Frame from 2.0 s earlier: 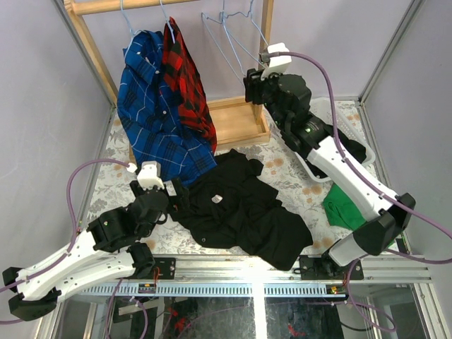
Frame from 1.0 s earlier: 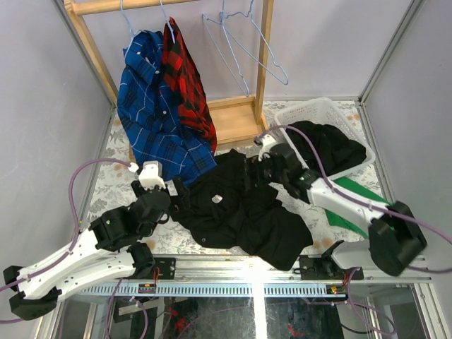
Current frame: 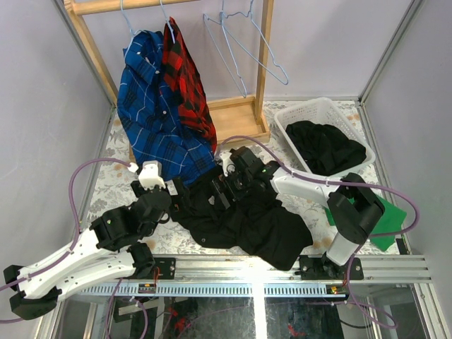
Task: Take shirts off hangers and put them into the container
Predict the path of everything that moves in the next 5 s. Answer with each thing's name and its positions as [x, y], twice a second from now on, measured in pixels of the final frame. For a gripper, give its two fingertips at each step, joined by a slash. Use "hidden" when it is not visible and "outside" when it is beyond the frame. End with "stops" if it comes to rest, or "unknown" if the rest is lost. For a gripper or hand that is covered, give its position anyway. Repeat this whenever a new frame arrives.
black shirt: [242, 210] [242, 210] [242, 210] [244, 209] [251, 203] [251, 206] [253, 207] [254, 206] [256, 198] [269, 202] [269, 205]
robot's right gripper: [215, 207]/[230, 195] [209, 218]/[222, 203] [206, 219]/[219, 204] [219, 201]/[220, 200] [263, 167]/[265, 167] [234, 198]/[245, 189] [237, 208]/[253, 195] [248, 200]/[249, 199] [255, 177]/[257, 175] [262, 194]/[277, 187] [255, 199]/[276, 190]

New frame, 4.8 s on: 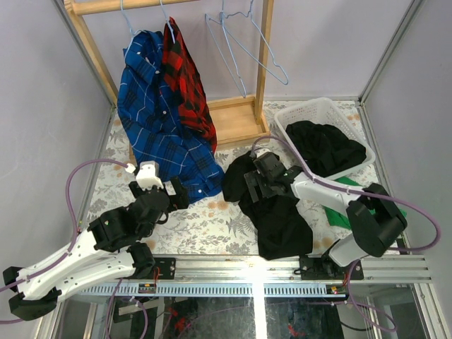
black shirt: [269, 205] [269, 205] [290, 168] [312, 161] [333, 117] [329, 122] [323, 129] [318, 135] stops
robot's right gripper: [255, 196]/[275, 187] [266, 192]/[268, 191] [298, 154]/[302, 153] [335, 142]/[339, 143] [353, 96]/[357, 97] [341, 102]/[345, 103] [324, 136]/[327, 137] [327, 121]/[330, 122] [318, 134]/[328, 134] [325, 119]/[349, 121] [300, 153]/[318, 156]

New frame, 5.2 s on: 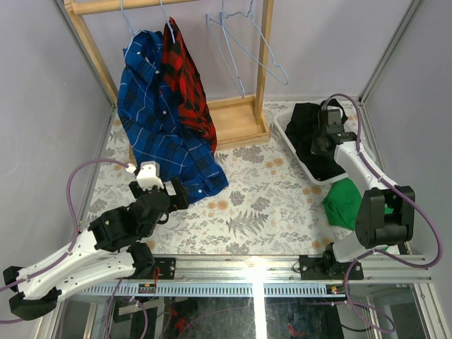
black shirt: [319, 136] [321, 136] [320, 138] [318, 139] [319, 144] [320, 144] [320, 143] [319, 141] [320, 141] [322, 143] [320, 147]
robot's right gripper: [318, 150]/[319, 150] [311, 167]/[316, 167] [313, 126]/[336, 129] [302, 110]/[319, 114] [300, 131]/[315, 134] [313, 113]/[336, 117] [312, 159]/[319, 160] [310, 167]/[319, 169] [313, 146]/[334, 149] [332, 111]/[355, 120] [318, 126]/[327, 130]

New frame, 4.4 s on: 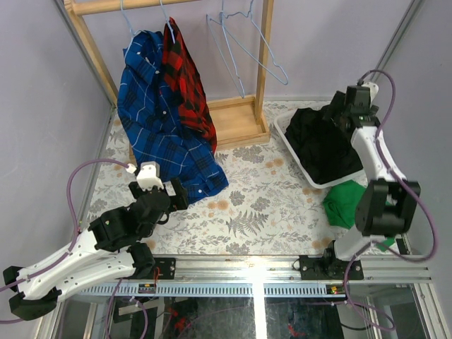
robot's left gripper: [159, 192]/[186, 190] [159, 192]/[185, 189] [159, 192]/[185, 190] [159, 192]/[185, 190] [159, 192]/[185, 190] [159, 192]/[186, 190] [159, 192]/[186, 190] [162, 189]/[189, 187] [162, 177]/[186, 171] [159, 173]/[180, 161] [157, 170]/[178, 159]
robot's right gripper: [331, 116]/[354, 125] [320, 119]/[332, 125] [315, 128]/[331, 135] [324, 108]/[344, 116] [302, 128]/[316, 133] [281, 144]/[295, 141] [255, 158]/[265, 146] [218, 159]/[233, 146] [193, 130]/[212, 120] [172, 107]/[192, 101] [171, 99]/[188, 94]

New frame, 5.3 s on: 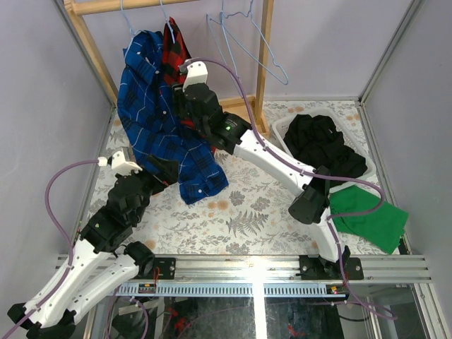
red plaid shirt: [187, 86] [188, 83] [188, 81] [188, 79] [192, 77] [197, 78] [202, 84] [201, 82] [201, 80] [200, 78] [201, 73]
light blue hanger: [172, 37] [175, 38] [177, 37] [178, 34] [182, 30] [189, 28] [194, 34] [191, 35] [192, 33] [193, 30] [197, 25]
robot's right gripper: [175, 97]/[189, 94] [188, 93]/[198, 91] [196, 89]/[201, 88] [198, 85]/[198, 85] [204, 79]/[205, 79] [208, 77]/[209, 77] [214, 84]/[214, 84] [204, 75]/[211, 73] [208, 75]/[208, 75] [205, 68]/[205, 68] [212, 61]/[212, 61]

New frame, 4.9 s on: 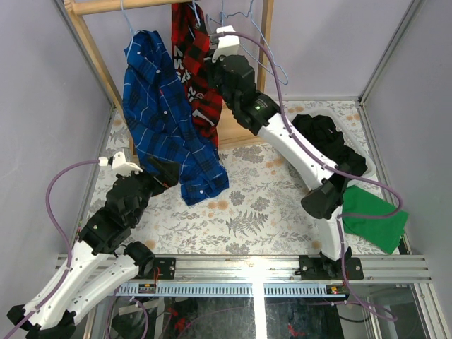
red plaid shirt: [199, 72] [215, 83] [226, 92] [257, 107] [256, 164] [273, 159] [283, 165] [286, 172] [282, 176] [277, 183] [272, 189]
light blue hanger: [196, 24] [206, 31] [223, 46] [287, 63] [250, 124] [294, 126] [300, 120] [295, 118] [286, 126] [270, 138] [254, 148]
blue plaid shirt: [167, 122] [166, 121] [165, 121] [165, 121] [165, 121] [165, 121] [164, 121] [163, 120] [163, 112] [165, 103] [166, 101]
robot's left gripper: [157, 172]/[178, 163] [158, 172]/[180, 163] [160, 172]/[182, 163] [164, 173]/[186, 165] [166, 174]/[188, 165] [165, 174]/[187, 165] [181, 179]/[202, 171] [194, 176]/[210, 168] [200, 135]/[200, 135] [187, 117]/[204, 109] [179, 123]/[200, 114]
robot's right gripper: [209, 62]/[209, 62] [226, 71]/[226, 71] [250, 89]/[250, 89] [305, 118]/[305, 118] [287, 157]/[287, 157] [314, 159]/[314, 159] [322, 153]/[322, 153] [314, 161]/[314, 161] [312, 164]/[312, 164] [297, 177]/[297, 177] [290, 183]/[290, 183]

